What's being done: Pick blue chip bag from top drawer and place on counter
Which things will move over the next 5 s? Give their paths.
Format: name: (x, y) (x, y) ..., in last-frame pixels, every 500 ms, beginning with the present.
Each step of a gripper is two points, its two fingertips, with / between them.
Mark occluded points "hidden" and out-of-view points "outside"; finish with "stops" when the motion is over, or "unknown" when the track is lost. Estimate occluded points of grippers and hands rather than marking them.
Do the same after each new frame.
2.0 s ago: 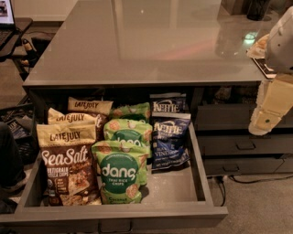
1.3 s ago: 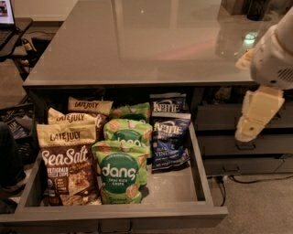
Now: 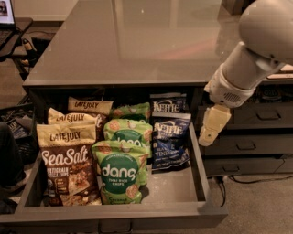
blue Kettle chip bag: (170, 142) (170, 142) (170, 142) (170, 142) (170, 142) (170, 142) (170, 143) (170, 150) (170, 154) (169, 152) (168, 148)
robot gripper: (205, 144)/(202, 138) (193, 142)/(191, 135) (183, 140)/(182, 133) (176, 138)/(176, 131) (173, 138)/(174, 130) (171, 138)/(173, 129) (171, 138)/(173, 129) (173, 134)/(174, 129) (176, 129)/(175, 127) (176, 128)/(175, 126) (176, 125)/(174, 123)

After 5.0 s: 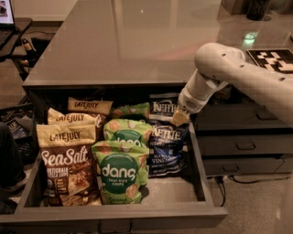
blue Kettle chip bag: (168, 148) (171, 130) (175, 119) (175, 113) (174, 97) (173, 79) (171, 65) (168, 63) (158, 58) (150, 50) (145, 46)
robot gripper: (176, 125)/(174, 123) (180, 117)/(178, 114) (185, 106)/(182, 103) (185, 99)/(182, 96) (183, 81)/(181, 78) (181, 60)/(180, 58) (180, 47)/(179, 45) (177, 43)/(175, 41) (166, 33)/(164, 32) (156, 24)/(154, 22) (150, 18)/(149, 16)

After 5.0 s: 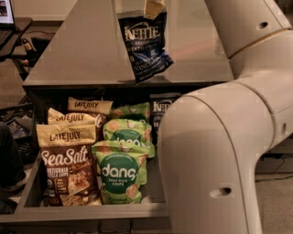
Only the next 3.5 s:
blue Kettle chip bag: (145, 46) (141, 37) (140, 33) (133, 43) (126, 53) (126, 53) (126, 53) (126, 60)
robot gripper: (150, 18)/(149, 16) (147, 12)/(146, 10) (145, 9)/(144, 7) (141, 21)/(140, 19) (136, 32)/(136, 30) (136, 32)/(136, 30) (136, 32)/(136, 29) (136, 45)/(137, 37)

